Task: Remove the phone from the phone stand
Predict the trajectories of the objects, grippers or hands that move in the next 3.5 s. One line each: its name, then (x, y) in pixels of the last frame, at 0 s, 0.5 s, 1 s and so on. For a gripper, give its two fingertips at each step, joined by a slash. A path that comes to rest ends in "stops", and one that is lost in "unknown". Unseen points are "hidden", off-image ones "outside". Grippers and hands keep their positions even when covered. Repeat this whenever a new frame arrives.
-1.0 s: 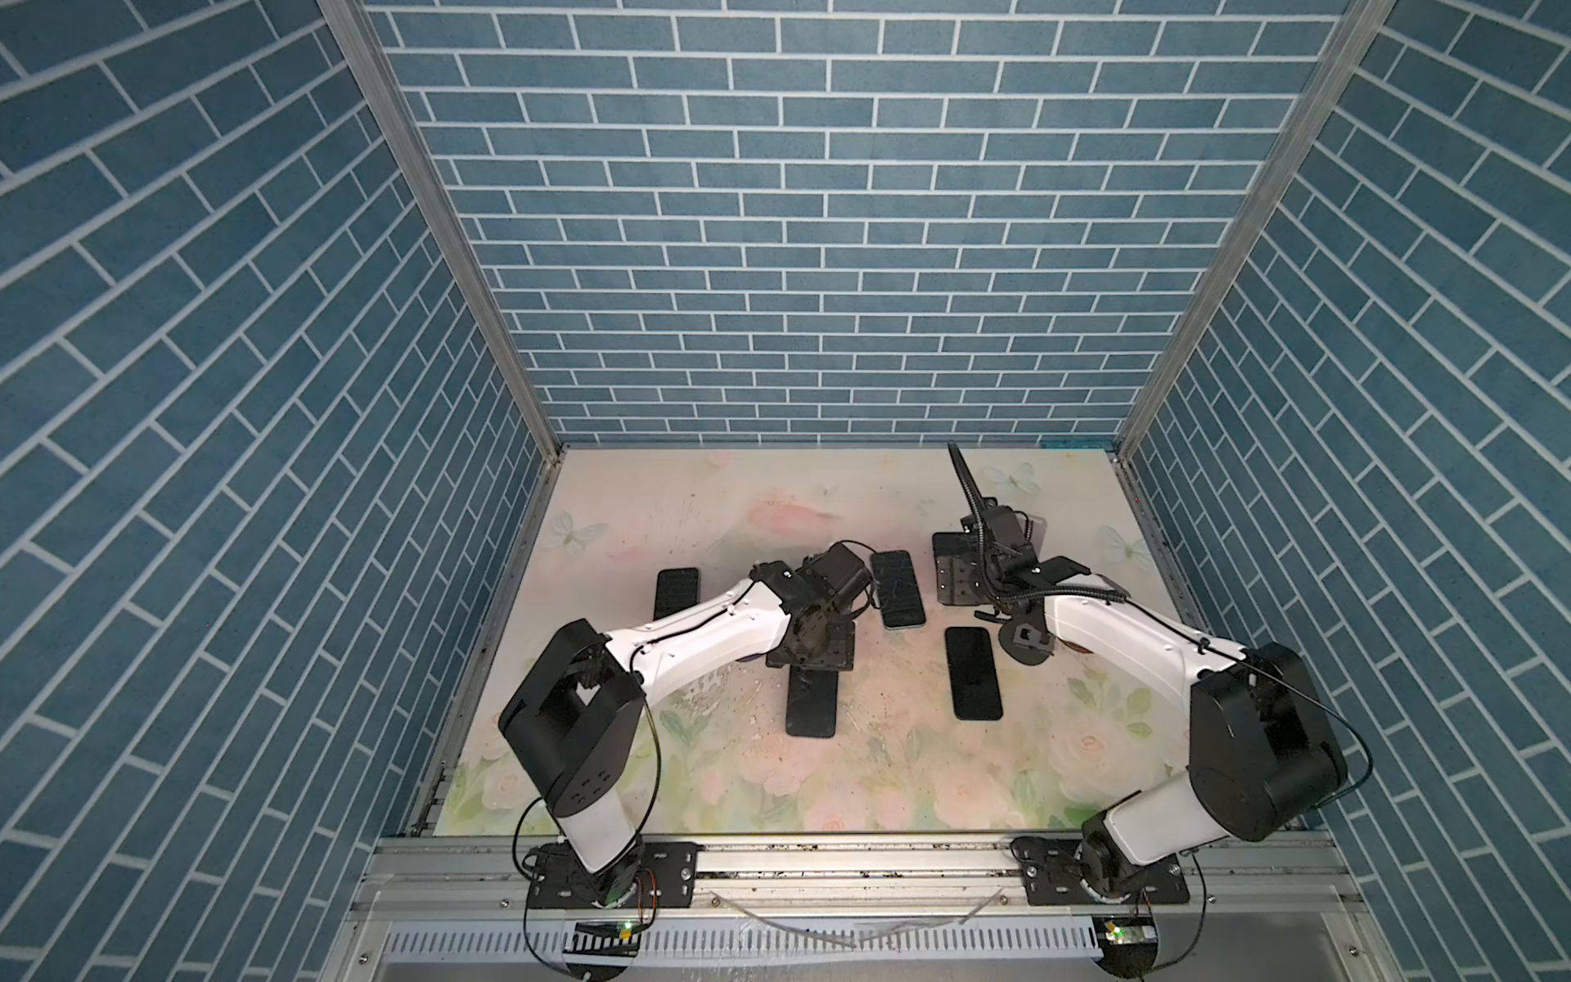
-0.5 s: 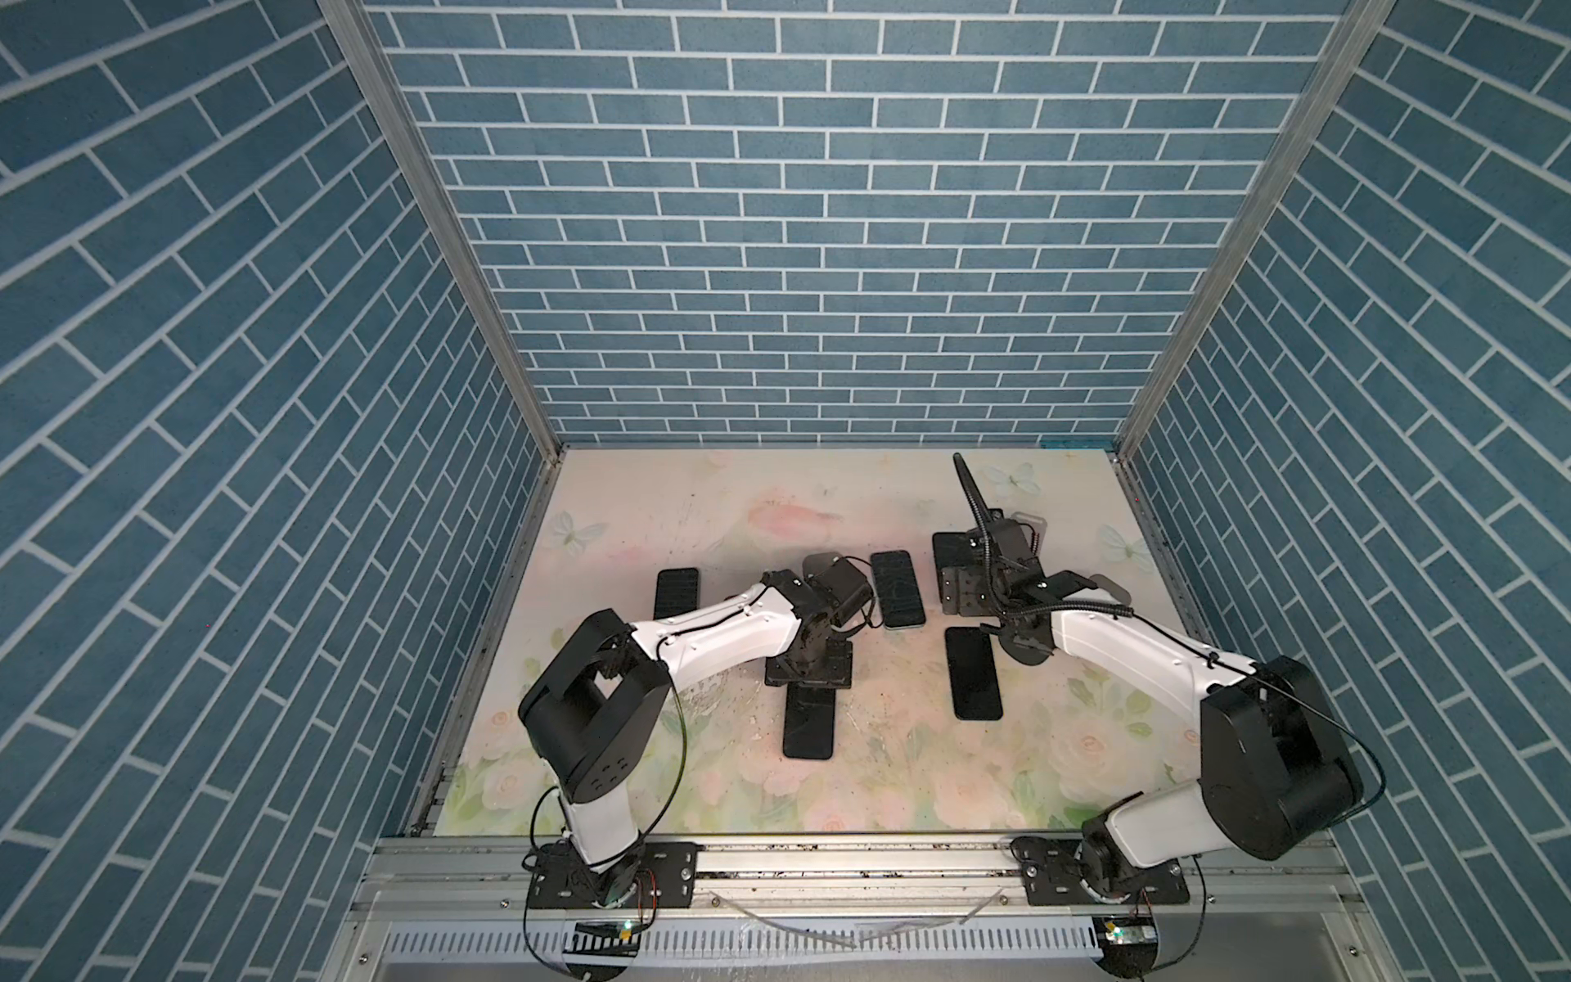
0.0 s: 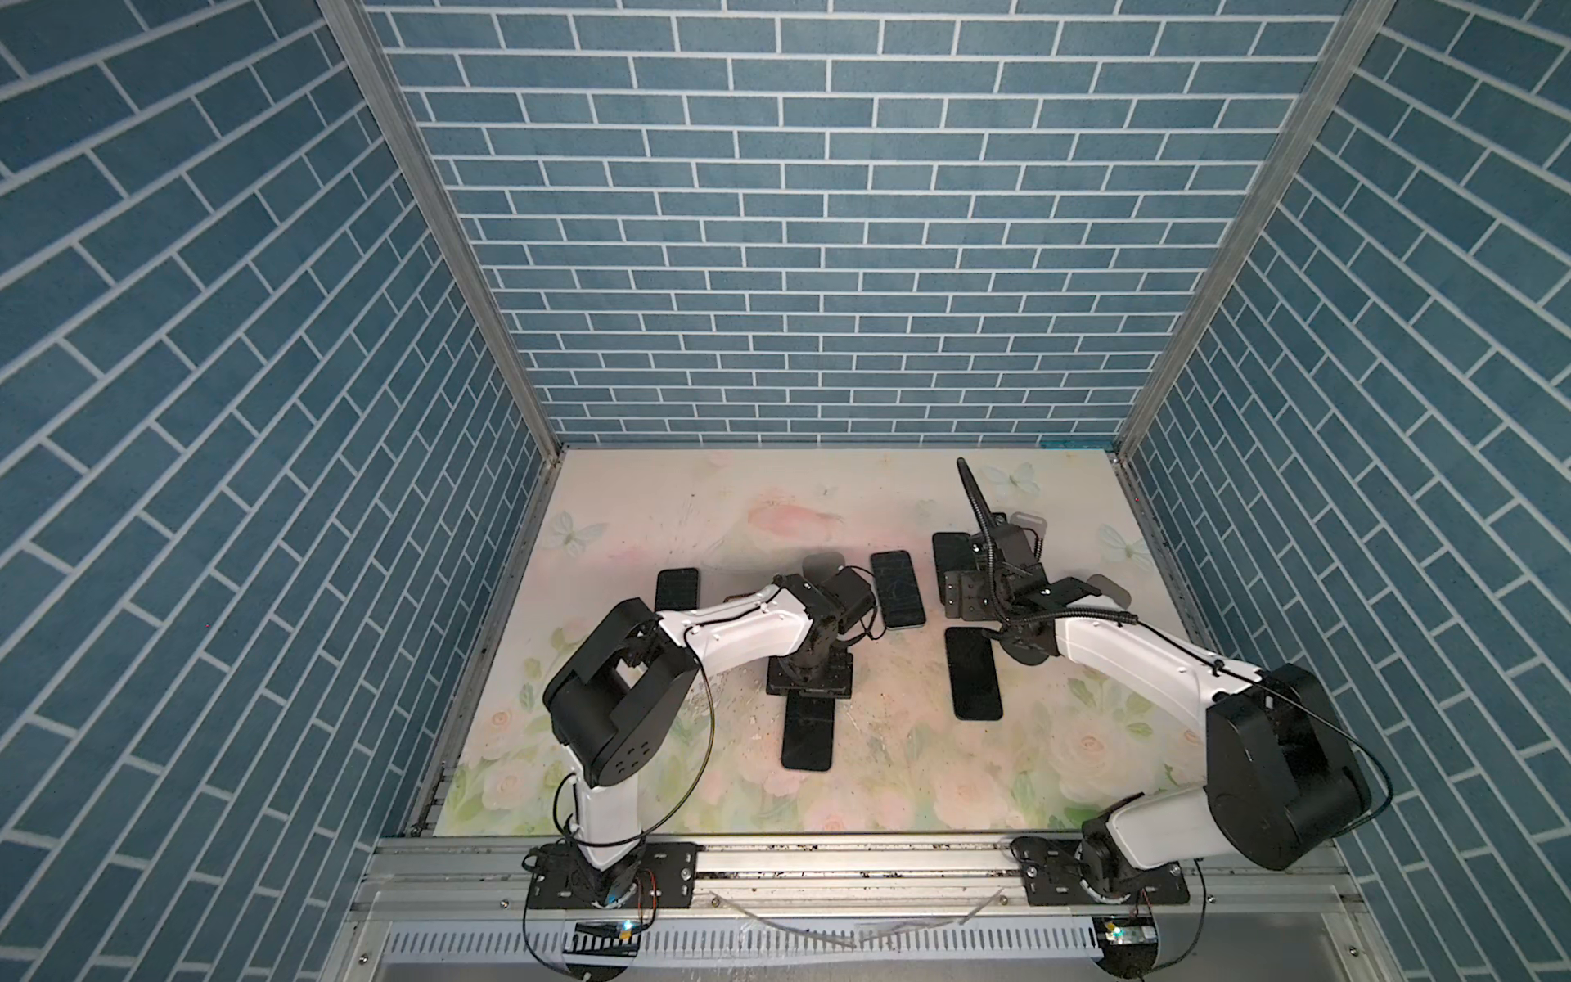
robot's left gripper: (789, 692)/(837, 694) (789, 697)/(836, 699) (789, 697)/(838, 700) (788, 685)/(845, 690) (800, 631)/(864, 650) (710, 579)/(780, 594) (600, 577)/(672, 567) (596, 583)/(661, 579)
robot's right gripper: (951, 589)/(1007, 588) (952, 591)/(1008, 590) (952, 590)/(1009, 589) (956, 587)/(1014, 586) (976, 591)/(1037, 589) (1053, 588)/(1122, 599) (1076, 591)/(1140, 609) (1052, 582)/(1113, 594)

